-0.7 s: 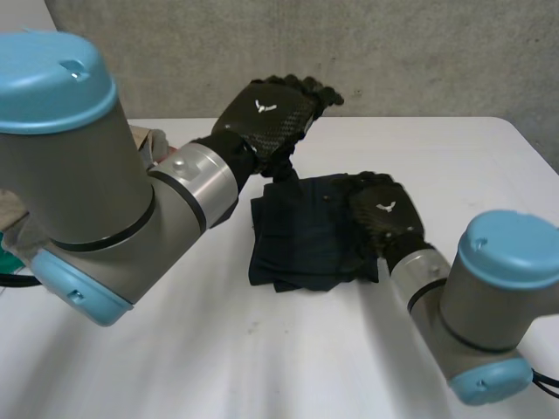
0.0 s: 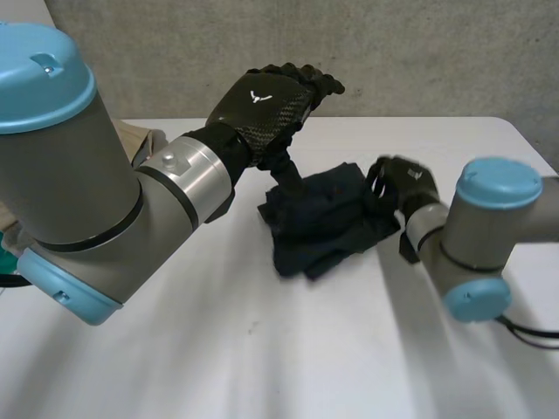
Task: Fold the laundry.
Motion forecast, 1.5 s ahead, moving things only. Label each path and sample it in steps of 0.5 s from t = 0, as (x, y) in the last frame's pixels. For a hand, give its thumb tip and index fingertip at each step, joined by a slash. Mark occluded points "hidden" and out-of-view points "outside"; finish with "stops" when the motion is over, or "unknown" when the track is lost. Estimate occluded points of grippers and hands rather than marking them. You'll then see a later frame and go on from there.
dark folded garment: (327, 219) (376, 215) (373, 219) (373, 219)
left robot hand: (300, 193)/(341, 89) (294, 201)/(336, 101) (287, 211)/(328, 118) (284, 214)/(323, 124)
right robot hand: (372, 207)/(367, 185) (436, 187)/(430, 155) (428, 201)/(411, 161) (419, 206)/(400, 184)

